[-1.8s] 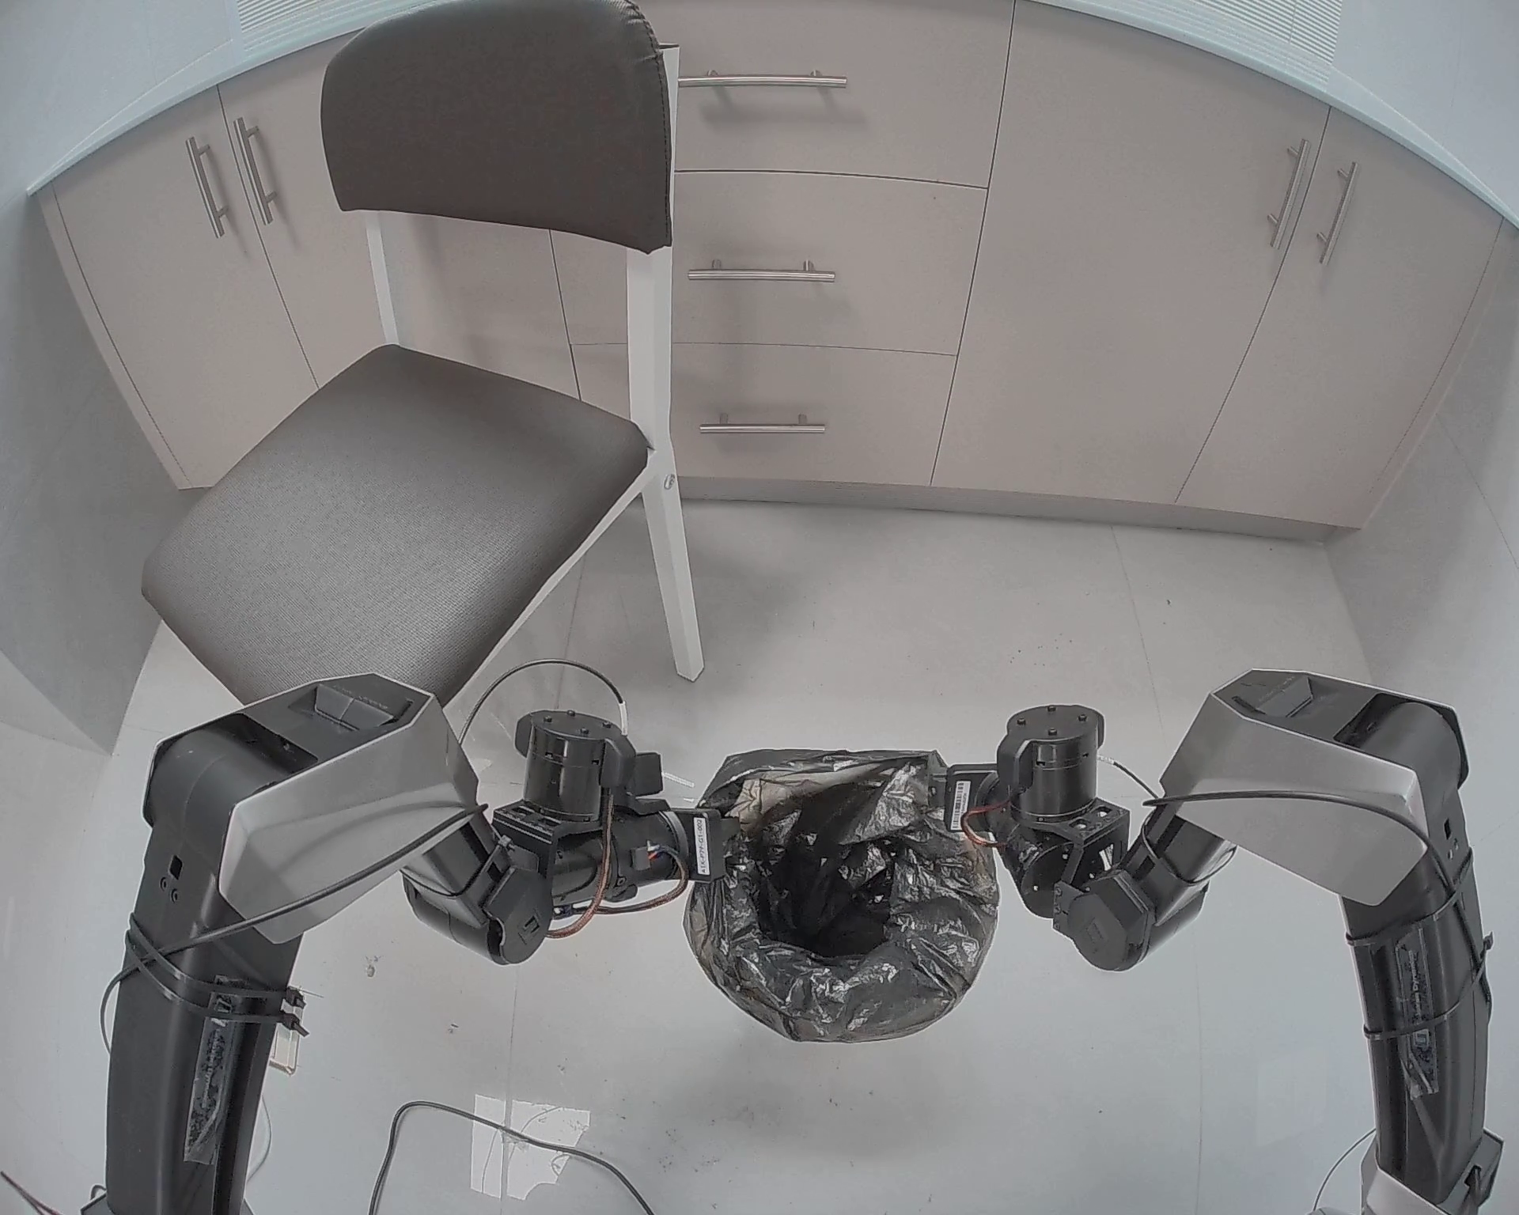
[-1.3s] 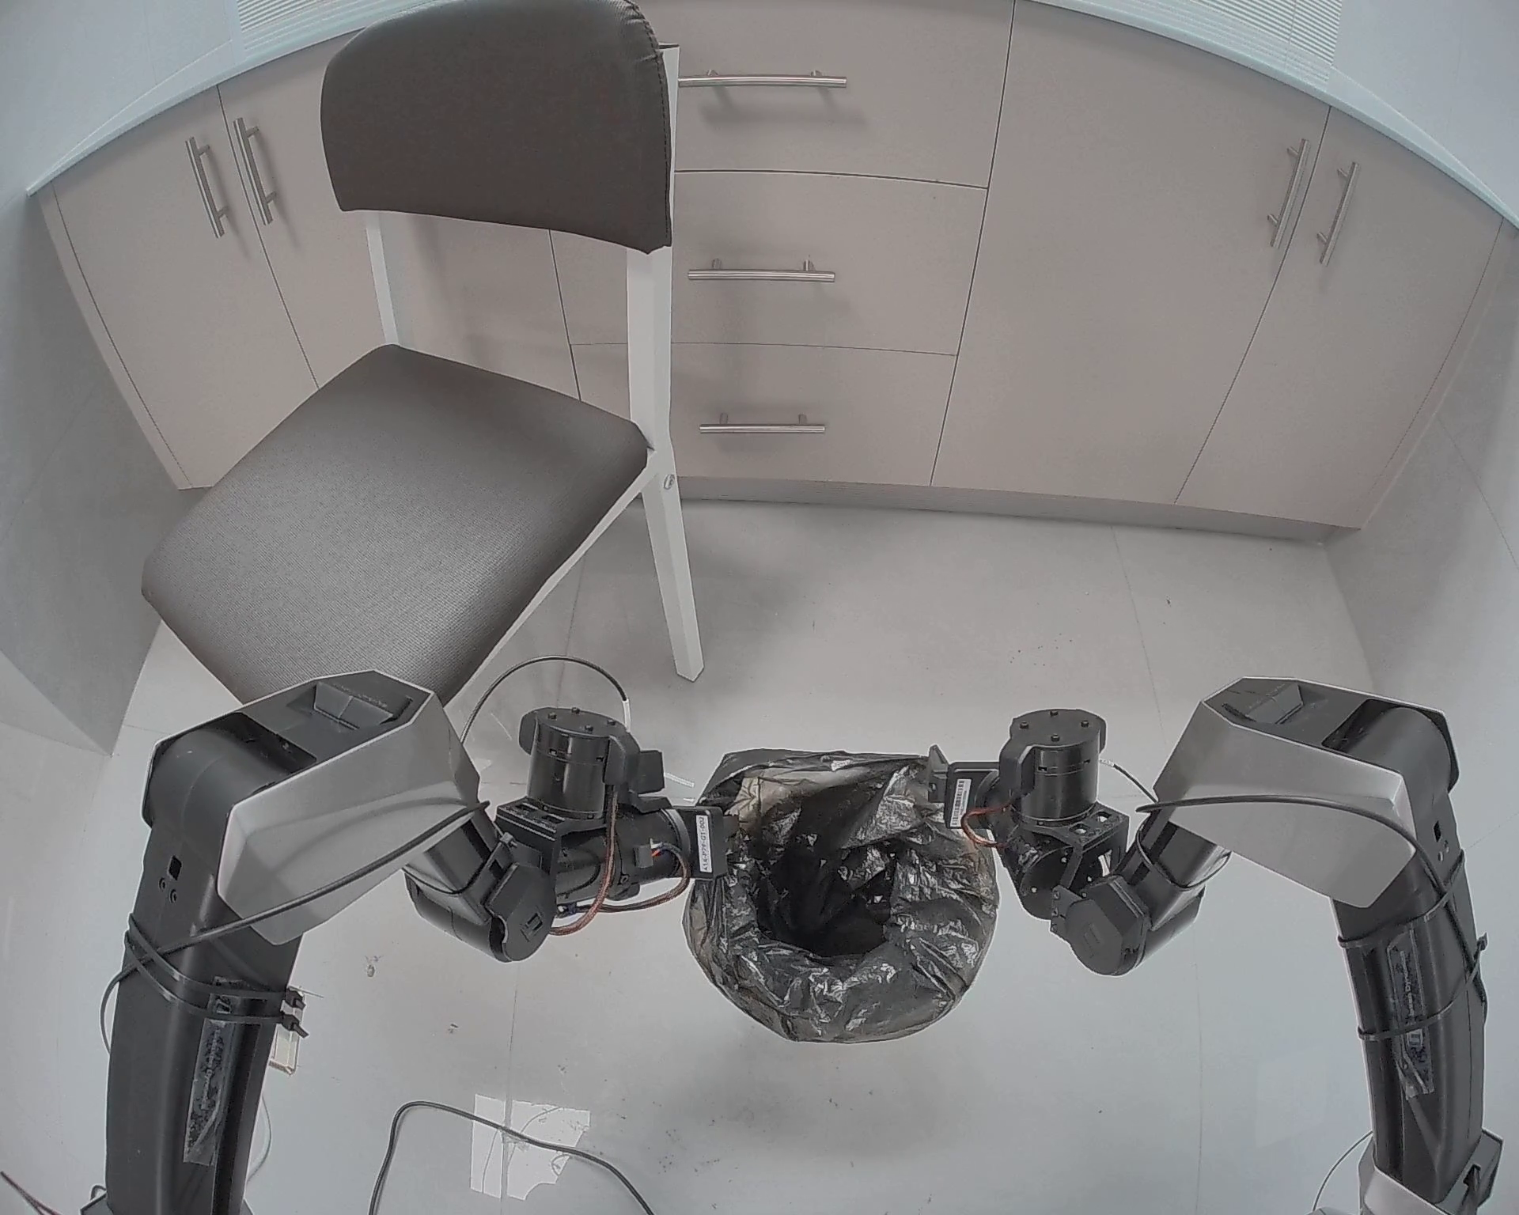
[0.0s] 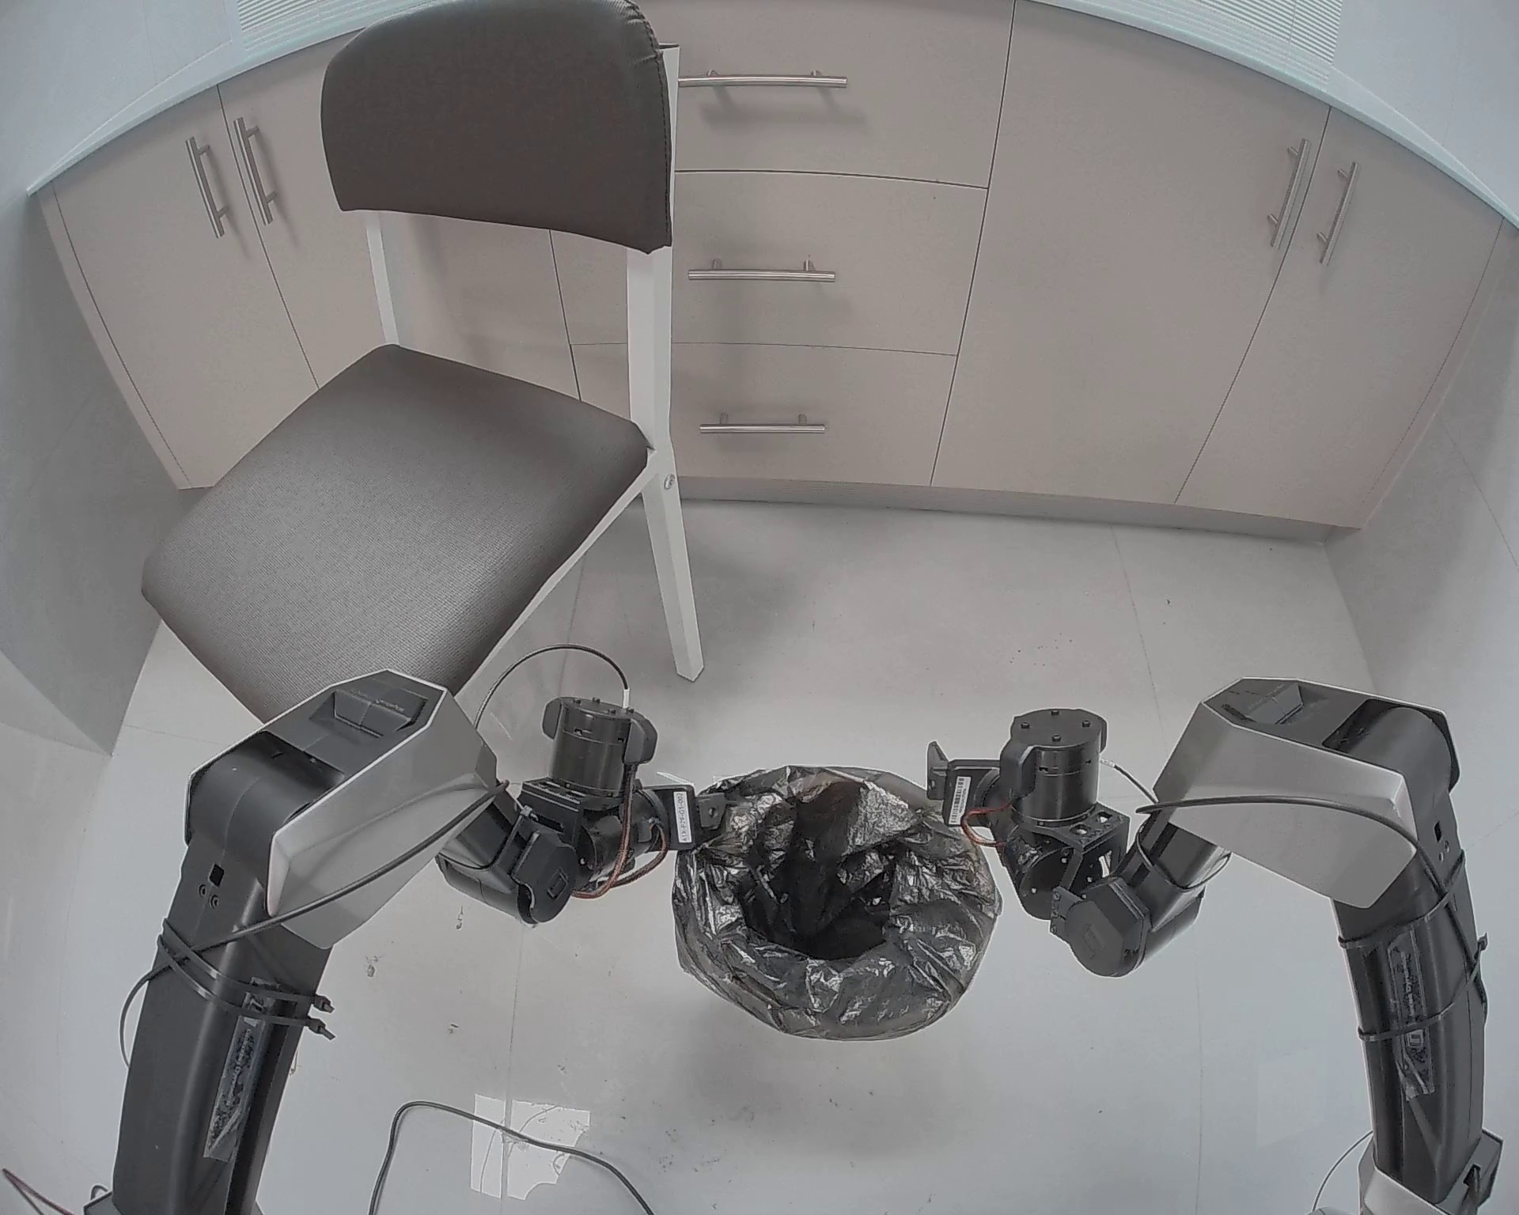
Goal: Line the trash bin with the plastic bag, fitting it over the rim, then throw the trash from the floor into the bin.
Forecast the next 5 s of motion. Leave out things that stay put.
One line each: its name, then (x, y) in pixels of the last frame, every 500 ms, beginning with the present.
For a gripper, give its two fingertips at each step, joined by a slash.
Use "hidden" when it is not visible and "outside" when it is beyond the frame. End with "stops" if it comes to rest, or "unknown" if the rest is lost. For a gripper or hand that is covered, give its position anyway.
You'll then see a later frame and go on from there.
black plastic bag: (835, 899) (834, 901) (832, 903) (830, 904) (828, 904) (826, 904) (826, 903) (817, 902) (781, 911) stops
round trash bin: (835, 904) (834, 905) (832, 906) (830, 907) (828, 907) (826, 907) (826, 906) (817, 904) (783, 914) stops
robot's left gripper: (620, 804)/(718, 798) (605, 812)/(703, 803) (597, 830)/(695, 813) (594, 827)/(691, 803) (603, 812)/(699, 784) (620, 812)/(715, 789) stops
robot's right gripper: (943, 744)/(1046, 747) (943, 745)/(1046, 747) (934, 753)/(1038, 754) (931, 763)/(1035, 761) (927, 805)/(1029, 786) (931, 833)/(1029, 812) (943, 878)/(1037, 848) (919, 891)/(1016, 858) (855, 950)/(956, 903) (871, 930)/(974, 881) (820, 991)/(924, 932)

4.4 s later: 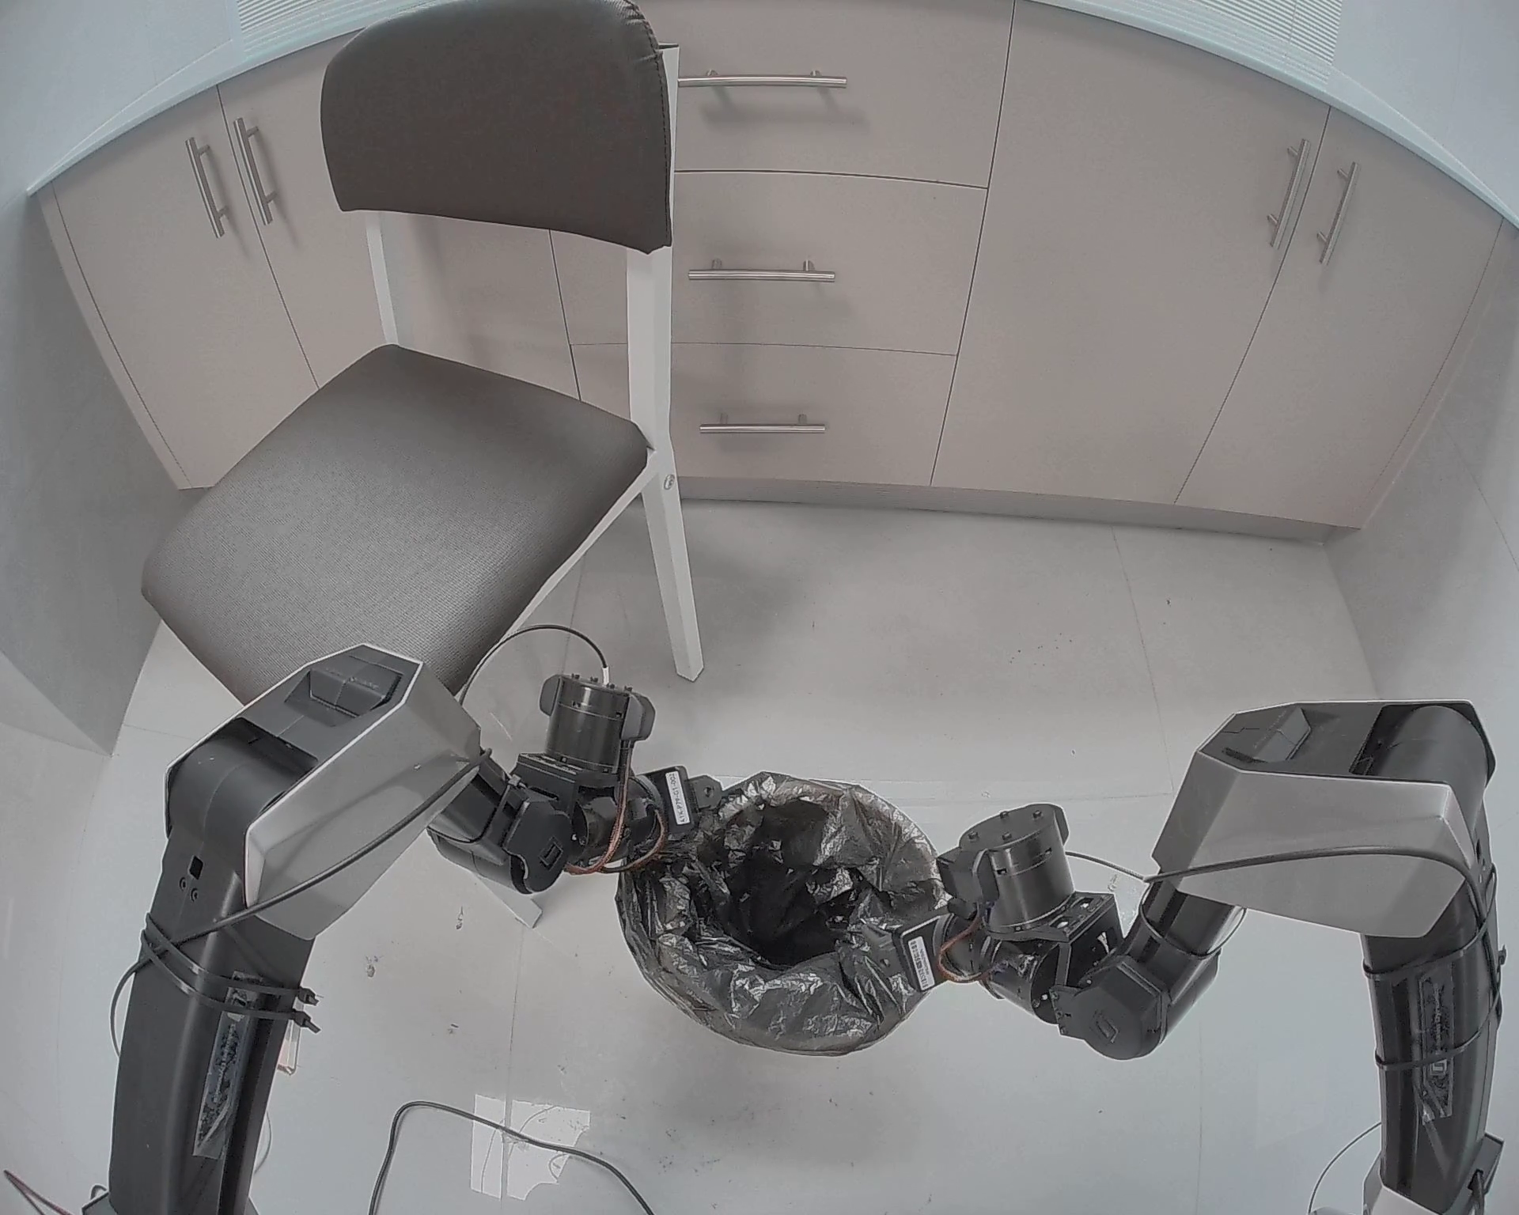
black plastic bag: (781, 911) (781, 911) (783, 911) (797, 916) (795, 930) (792, 941) (788, 952) (788, 952) (788, 952) (812, 938) (832, 926)
round trash bin: (783, 914) (783, 914) (783, 914) (797, 918) (795, 933) (792, 943) (788, 954) (788, 954) (788, 954) (812, 940) (832, 928)
robot's right gripper: (876, 925)/(978, 877) (822, 985)/(927, 927) (816, 997)/(917, 942) (833, 988)/(934, 942) (842, 964)/(943, 922) (843, 949)/(948, 905) (860, 901)/(968, 861) (884, 900)/(985, 867) (912, 887)/(1013, 855) (940, 855)/(1042, 829) (953, 832)/(1055, 811)

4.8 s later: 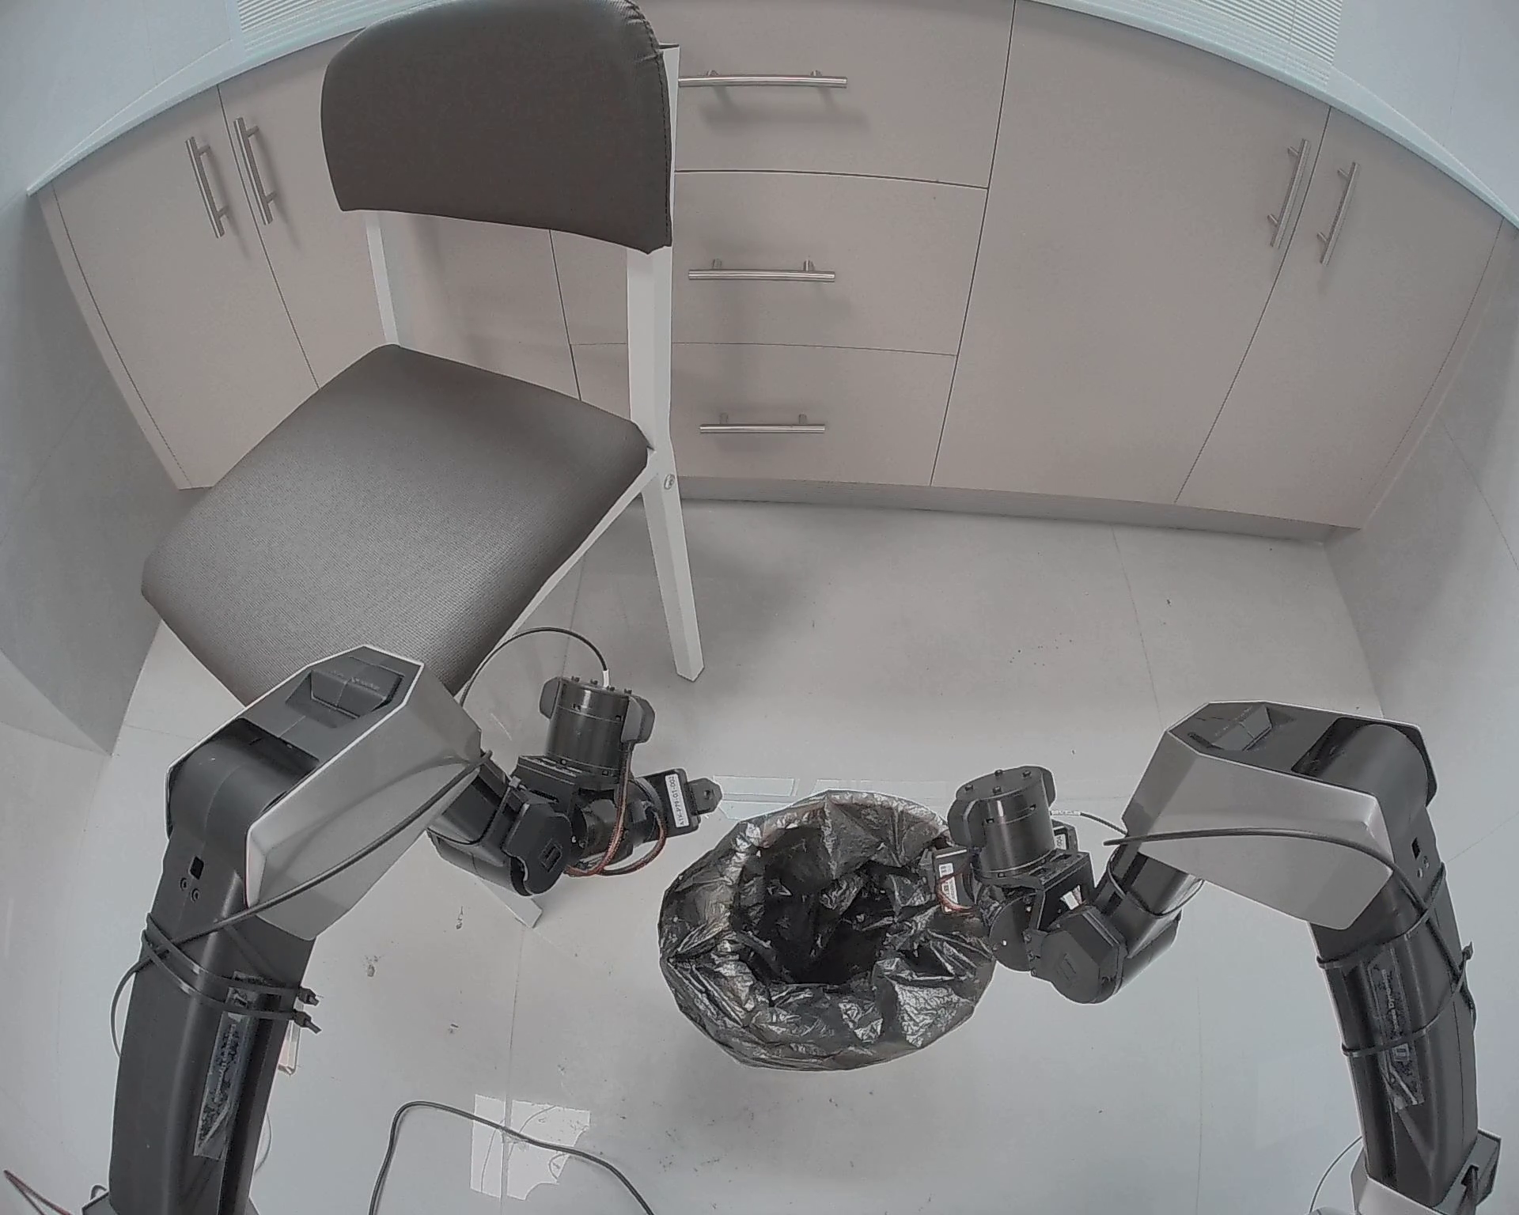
black plastic bag: (826, 930) (842, 920) (854, 914) stops
round trash bin: (826, 933) (842, 922) (854, 917) stops
robot's left gripper: (619, 814)/(714, 792) (619, 813)/(714, 792) (619, 814)/(715, 792) (619, 820)/(715, 799) (659, 820)/(773, 805) (491, 738)/(640, 769) (125, 800)/(244, 860) outside/(67, 939) (17, 1017)/(110, 1033) (66, 1024)/(177, 1081) (68, 1021)/(179, 1081)
robot's right gripper: (942, 845)/(1045, 821) (955, 825)/(1057, 804) (960, 808)/(1064, 789) (889, 842)/(1000, 814) (919, 787)/(1031, 764) (959, 724)/(1068, 709) (987, 661)/(1099, 651) (999, 631)/(1113, 624) (984, 653)/(1099, 641) (974, 673)/(1088, 660) (985, 677)/(1096, 665)

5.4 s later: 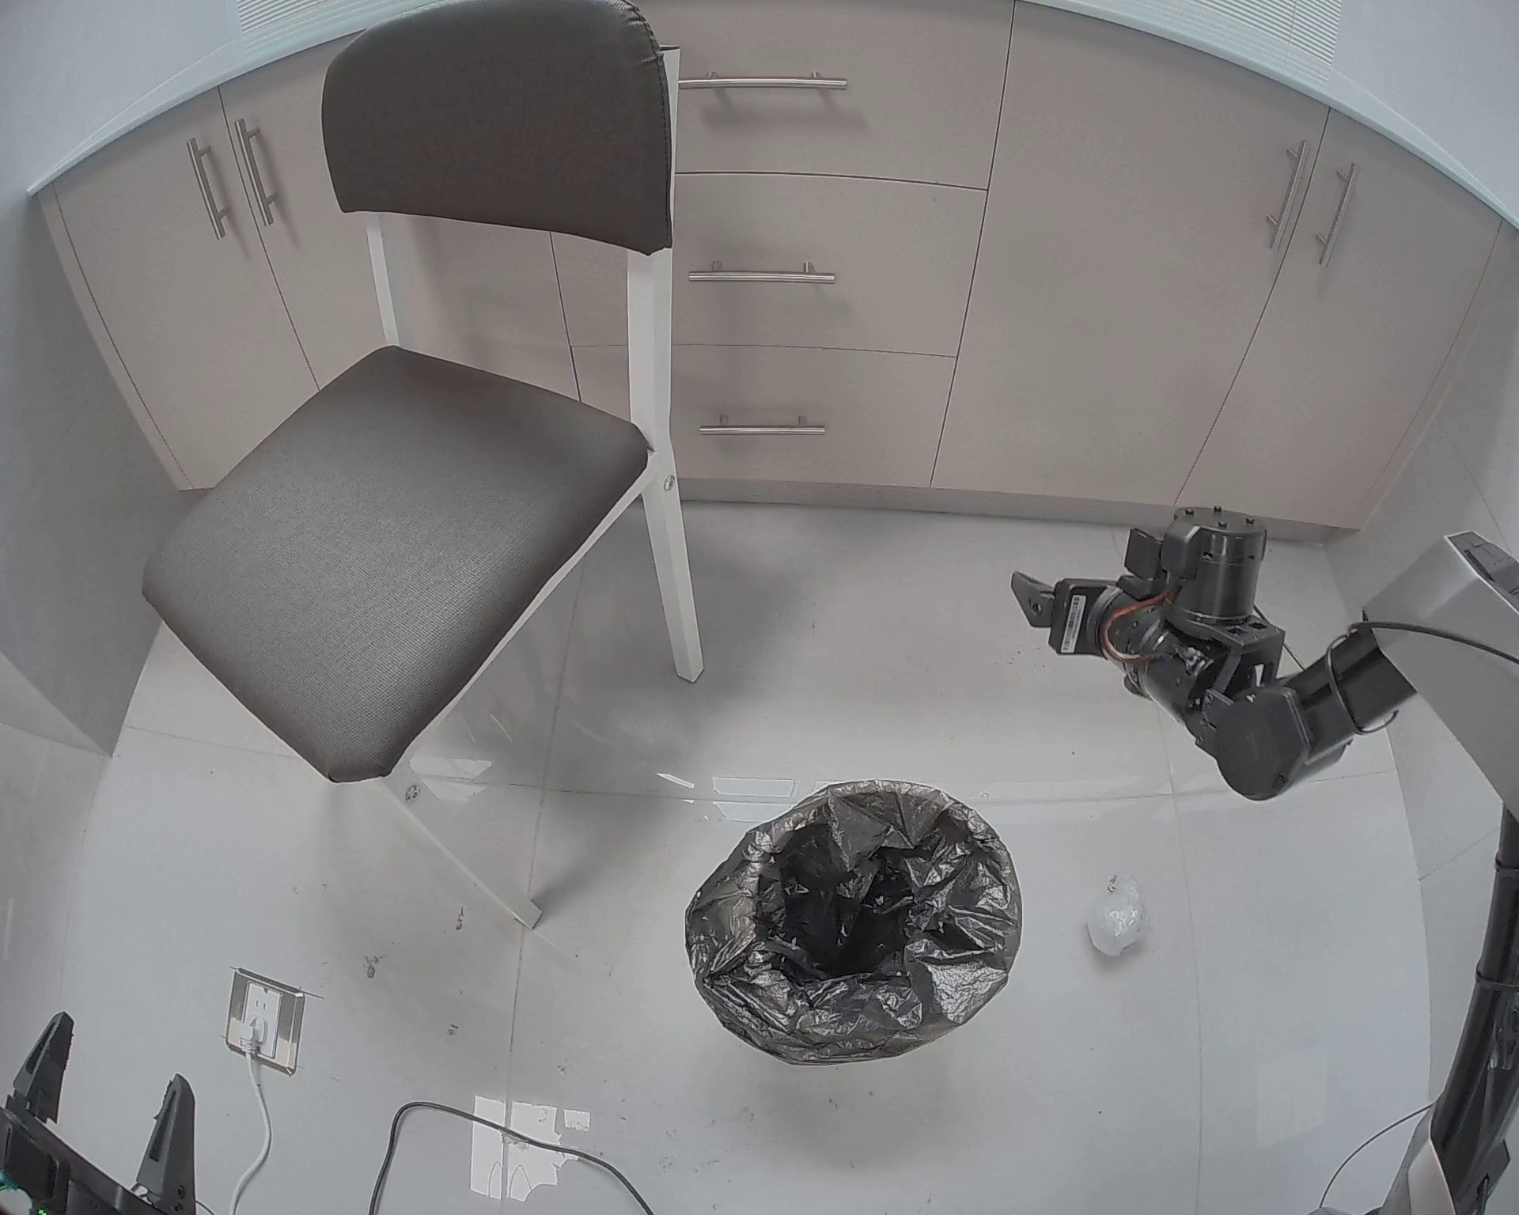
robot's right gripper: (1024, 576)/(1124, 581) (1042, 517)/(1132, 530) (1074, 705)/(1153, 704) (1087, 829)/(1161, 818) (1076, 864)/(1150, 848) (1073, 875)/(1146, 852) (1076, 899)/(1148, 870) (1083, 913)/(1152, 878) (1091, 940)/(1157, 901) (1090, 939)/(1157, 900) (1113, 925)/(1134, 913)

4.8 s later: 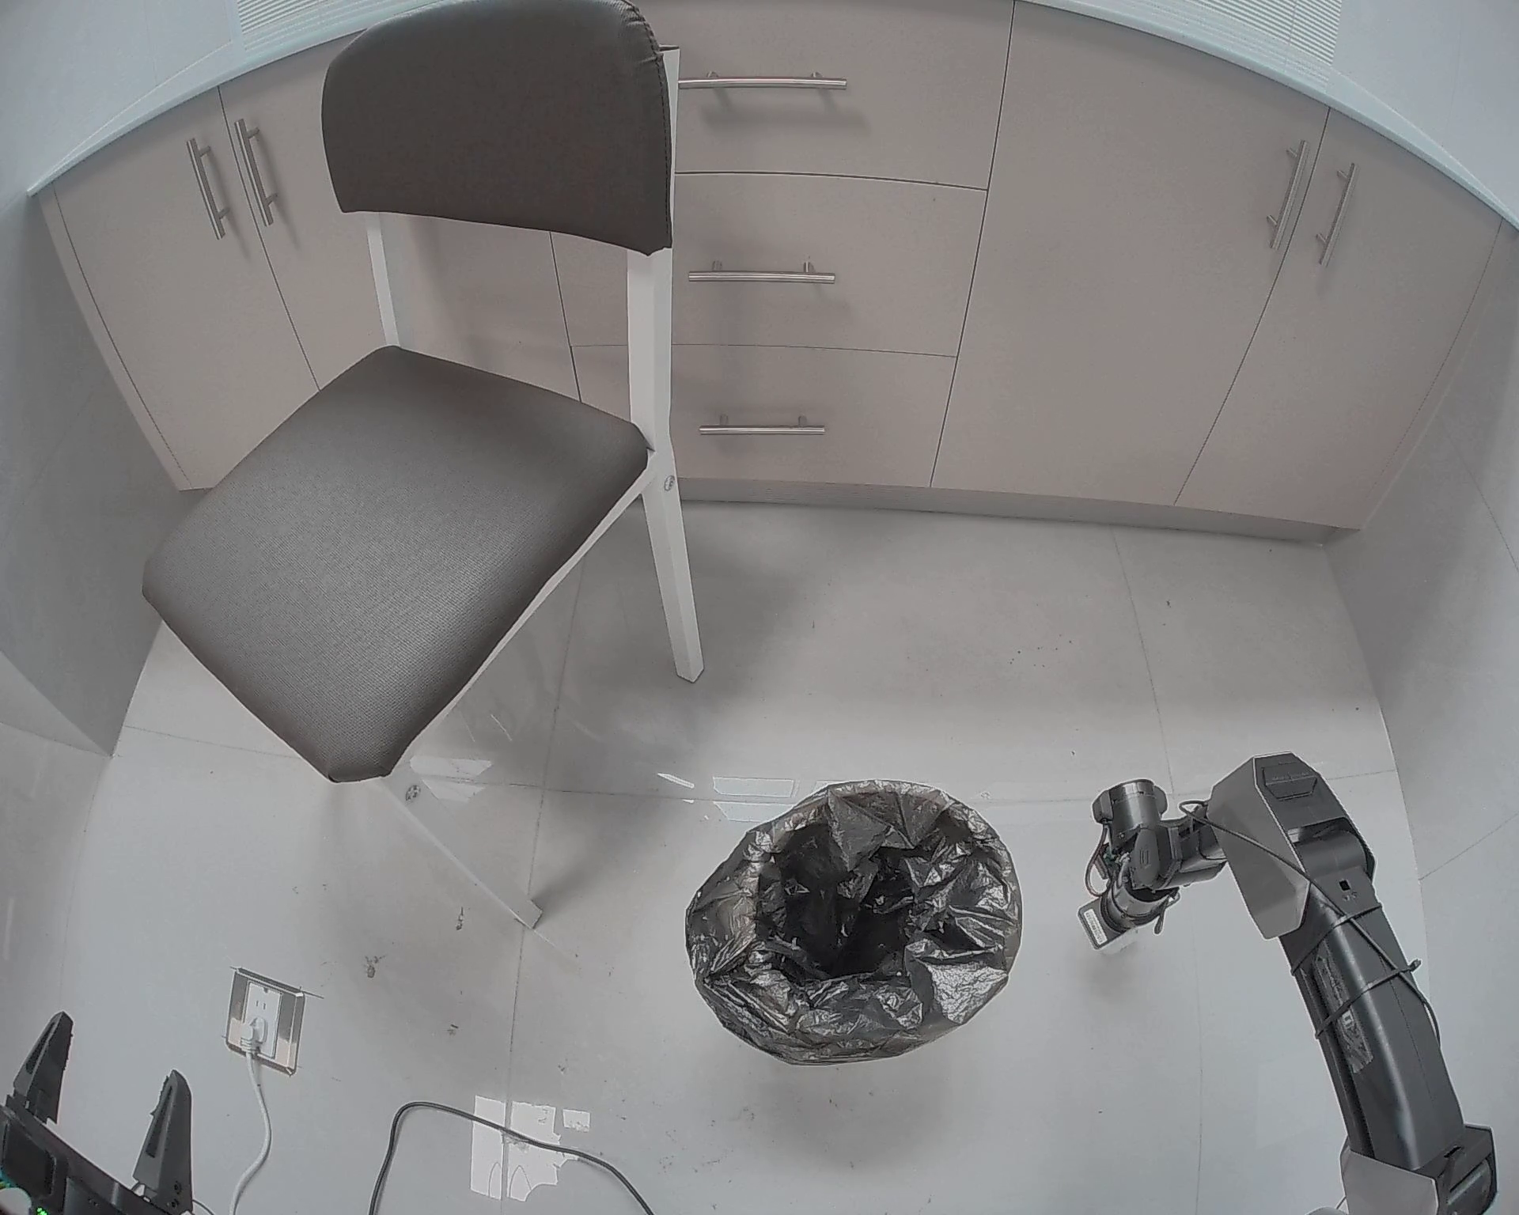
crumpled white trash: (1116, 921) (1114, 917) (1126, 903) hidden hidden hidden hidden hidden hidden (885, 922) (869, 941)
robot's right gripper: (1115, 924)/(1132, 914) (1110, 918)/(1131, 907) (1121, 921)/(1144, 917) (1155, 878)/(1178, 883) (1139, 790)/(1164, 797) (1010, 722)/(1042, 718) (877, 783)/(910, 765) (856, 890)/(884, 869) (858, 915)/(885, 894) (824, 936)/(913, 870) (816, 928)/(905, 864)

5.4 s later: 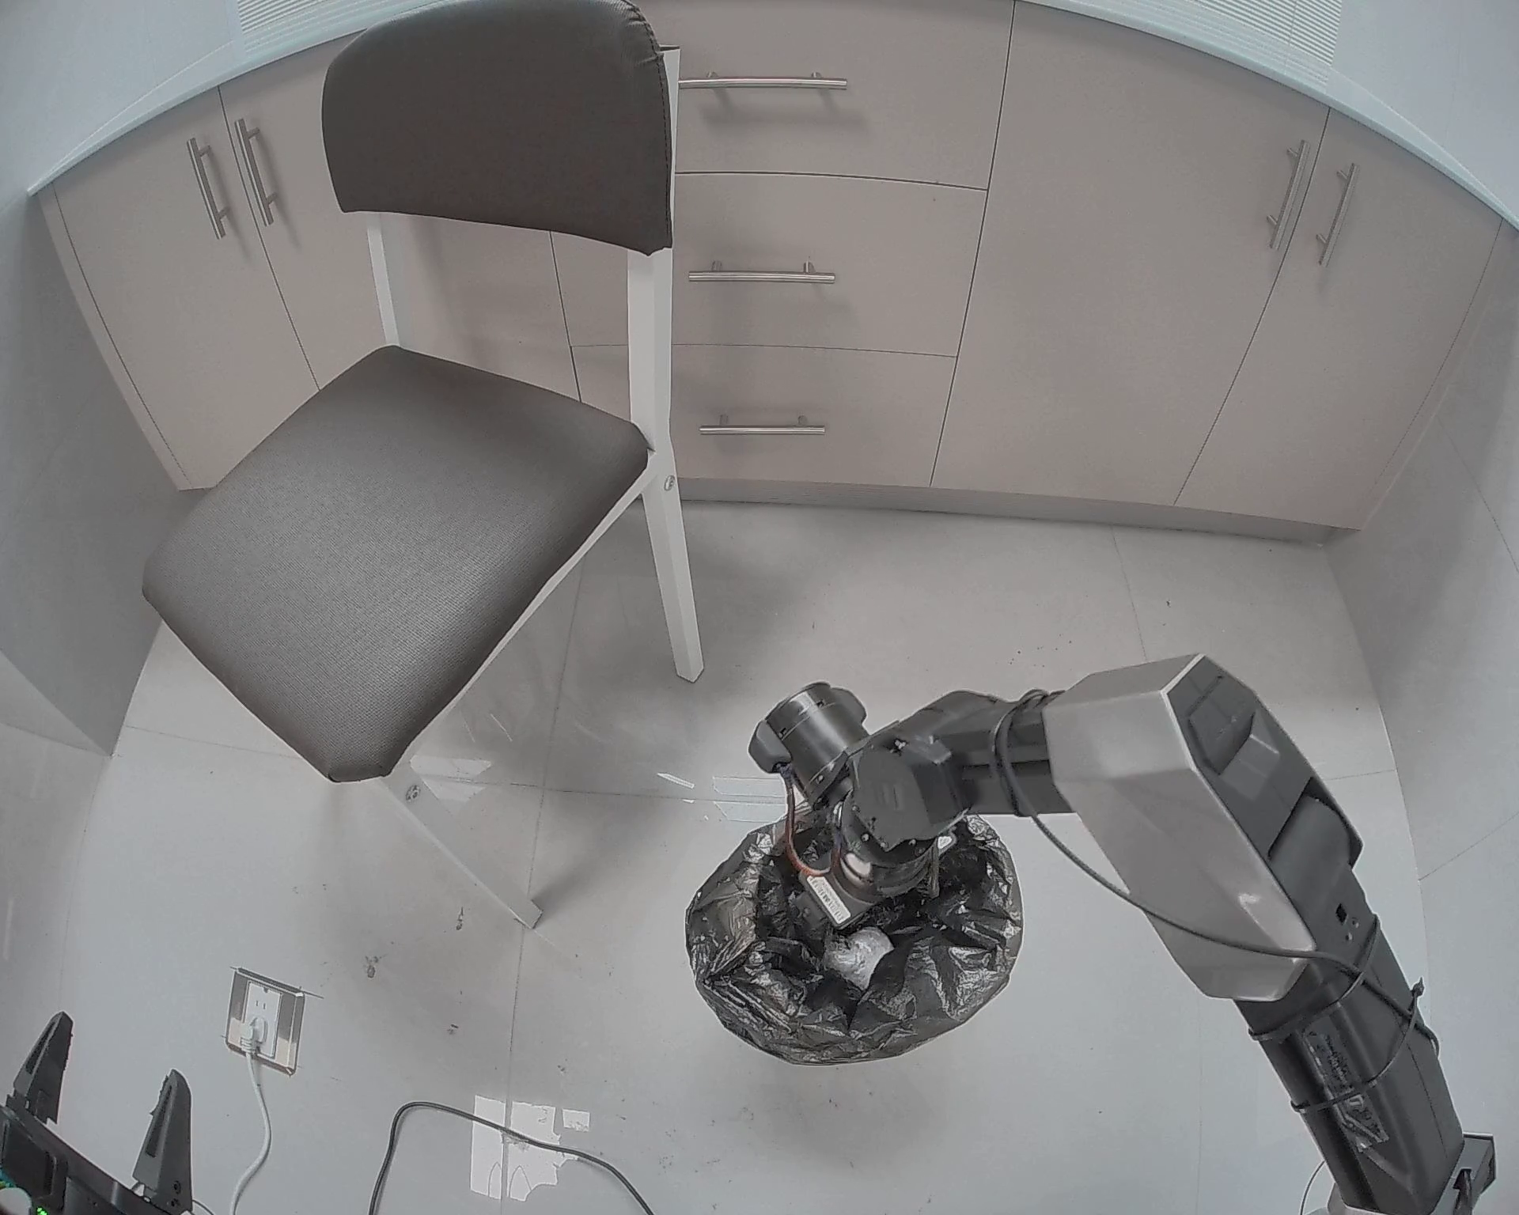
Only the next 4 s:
robot's right gripper: (827, 907)/(920, 841) (1020, 713)/(1124, 657) (1387, 531)/(1477, 513) outside outside outside outside outside (1422, 1030)/(1503, 975)

